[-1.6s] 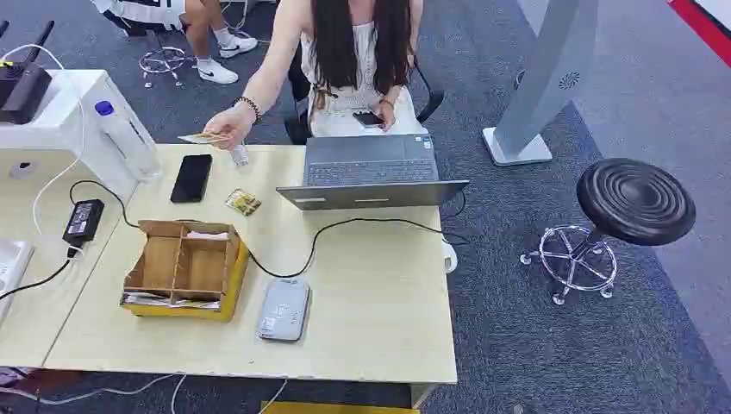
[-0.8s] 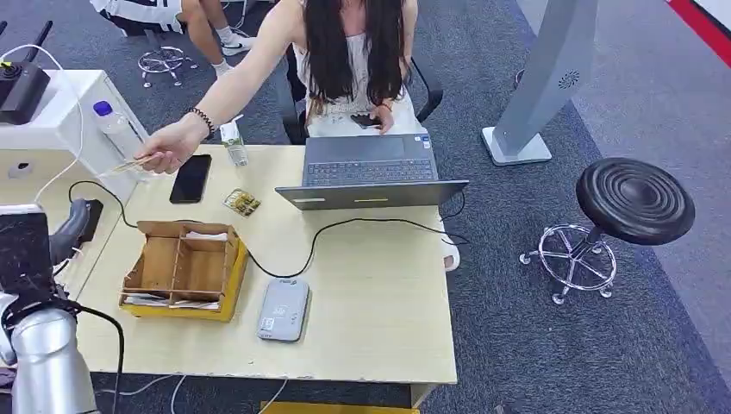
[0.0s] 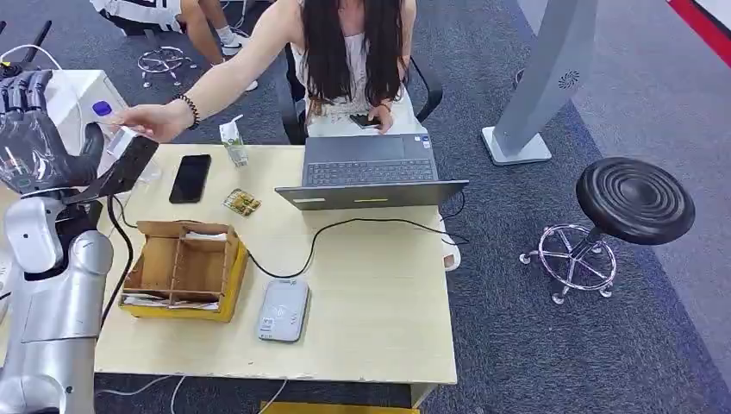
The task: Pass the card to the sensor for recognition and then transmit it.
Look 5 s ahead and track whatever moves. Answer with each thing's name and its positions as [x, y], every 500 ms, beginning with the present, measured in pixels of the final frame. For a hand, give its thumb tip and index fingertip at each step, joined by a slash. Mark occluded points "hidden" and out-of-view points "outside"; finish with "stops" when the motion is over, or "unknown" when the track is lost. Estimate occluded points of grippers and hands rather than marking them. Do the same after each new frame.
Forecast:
yellow printed card: [98, 123] [113, 111] [121, 102] [122, 107] [127, 119] [129, 120] [124, 110] [151, 138] [203, 203] [247, 254] [268, 280]
five-fingered robot hand: [94, 126]/[45, 72] [101, 112]/[80, 80] [109, 107]/[97, 75] [119, 121]/[92, 60] [128, 138]/[96, 62] [130, 141]/[106, 70] [124, 116]/[120, 102] [150, 144]/[147, 130] [200, 209]/[200, 195] [244, 258]/[247, 245] [263, 284]/[265, 270]
human hand with bracelet on the left: [105, 120]/[107, 127] [109, 103]/[115, 116] [110, 91]/[118, 109] [106, 96]/[118, 112] [106, 107]/[118, 119] [110, 105]/[120, 119] [118, 103]/[127, 114] [197, 108]/[200, 123] [294, 135]/[289, 146] [277, 154]/[270, 162] [278, 154]/[270, 162]

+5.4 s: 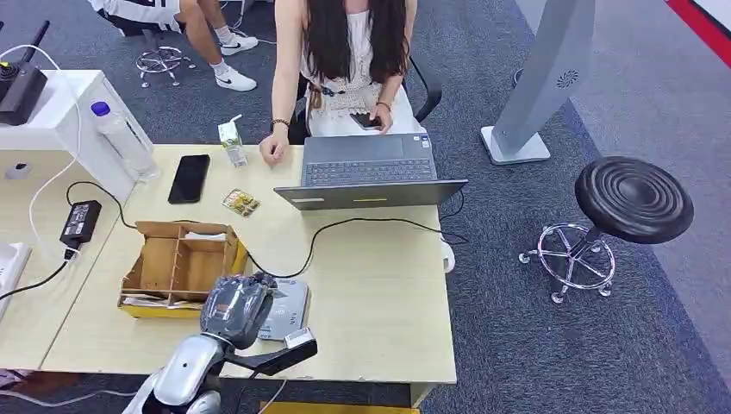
yellow printed card: [270, 291] [263, 273] [256, 255] [195, 183] [128, 97] [162, 106] [222, 139] [282, 172] stops
five-fingered robot hand: [268, 294]/[271, 281] [264, 277]/[266, 264] [259, 260]/[260, 247] [196, 190]/[197, 175] [129, 104]/[126, 89] [123, 98]/[113, 66] [132, 112]/[114, 59] [142, 126]/[115, 51] [171, 163]/[154, 95] [214, 247]/[206, 188] [231, 292]/[231, 232]
human hand with bracelet on the left: [278, 154]/[271, 162] [279, 154]/[272, 162] [280, 154]/[273, 161] [263, 142]/[257, 152] [176, 84]/[175, 107] [194, 96]/[191, 116] [238, 126]/[232, 139] [282, 156]/[273, 161] [287, 151]/[280, 158] [289, 150]/[283, 157] [292, 156]/[286, 167]

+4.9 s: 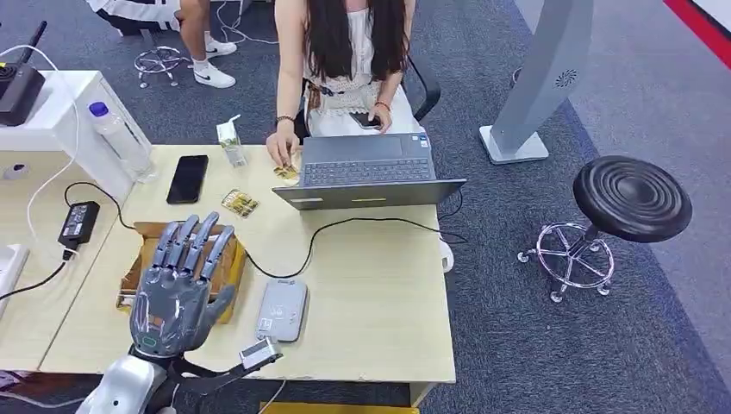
five-fingered robot hand: [231, 288]/[230, 229] [232, 309]/[238, 244] [226, 317]/[226, 249] [208, 323]/[202, 255] [201, 324]/[192, 257] [187, 319]/[175, 253] [185, 318]/[173, 255] [185, 319]/[173, 257] [190, 323]/[177, 258] stops

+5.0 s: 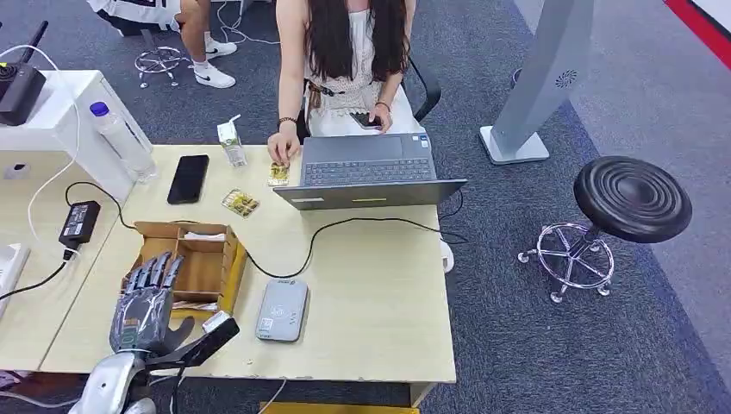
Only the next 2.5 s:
thin pale card: hidden hidden [186, 297] [152, 234] [118, 171] [97, 133]
five-fingered robot hand: [191, 319]/[180, 257] [186, 310]/[182, 273] [182, 302]/[183, 289] [148, 239]/[150, 226] [115, 175]/[117, 163] [95, 137]/[97, 125]
human hand with bracelet on the left: [291, 156]/[286, 166] [291, 156]/[286, 166] [291, 156]/[286, 166] [268, 149]/[267, 162] [245, 142]/[248, 159] [231, 138]/[236, 157]

